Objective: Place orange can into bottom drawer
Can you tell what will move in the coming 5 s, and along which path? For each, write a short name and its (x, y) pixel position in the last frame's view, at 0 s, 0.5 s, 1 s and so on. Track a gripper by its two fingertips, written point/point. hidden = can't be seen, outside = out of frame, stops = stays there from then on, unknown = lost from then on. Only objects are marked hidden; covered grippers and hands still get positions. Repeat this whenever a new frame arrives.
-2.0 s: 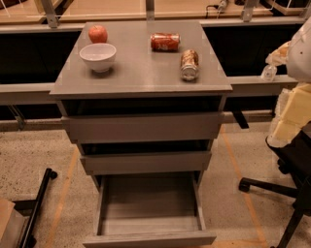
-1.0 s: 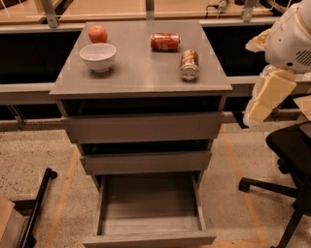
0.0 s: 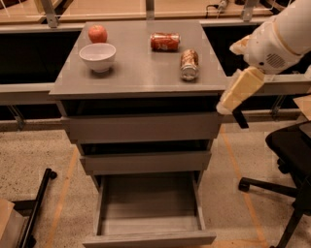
orange patterned can: (190, 65) (190, 65) (190, 65) (190, 65) (190, 65) (190, 65) (190, 65) (186, 61) (184, 59) (179, 55) (175, 54)
robot gripper with yellow fingers: (221, 110)/(231, 48) (215, 101)/(227, 44) (211, 100)/(226, 46) (196, 91)/(219, 45) (184, 81)/(212, 45) (177, 76)/(205, 47) (173, 74)/(200, 50) (174, 72)/(195, 54) (177, 72)/(193, 56) (177, 67)/(189, 51) (176, 65)/(186, 48)

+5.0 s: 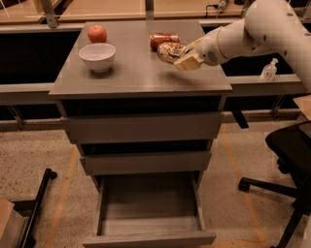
orange patterned can: (175, 54) (178, 71) (186, 95) (189, 97) (177, 116) (167, 141) (165, 156) (161, 160) (158, 166) (154, 172) (151, 178)
robot gripper with yellow fingers: (176, 65)/(186, 48) (182, 84)/(192, 62) (192, 109)/(201, 85) (196, 111)/(204, 86) (185, 130)/(190, 105) (175, 153)/(178, 130) (172, 168)/(174, 147) (168, 172)/(171, 151) (165, 177)/(167, 157) (162, 183)/(164, 164) (158, 189)/(161, 170)

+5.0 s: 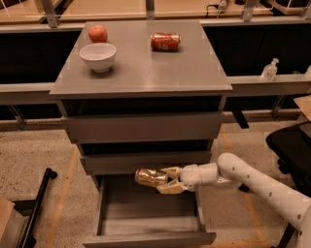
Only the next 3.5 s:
orange patterned can: (151, 178) (144, 185) (140, 193) (138, 197) (136, 199) (135, 202) (136, 206) (137, 218)
robot gripper with yellow fingers: (158, 189)/(161, 170) (151, 195)/(153, 178) (146, 202)/(148, 186) (144, 206)/(147, 191) (142, 208)/(145, 192) (141, 210)/(144, 195) (141, 213)/(144, 199) (141, 223)/(142, 209)

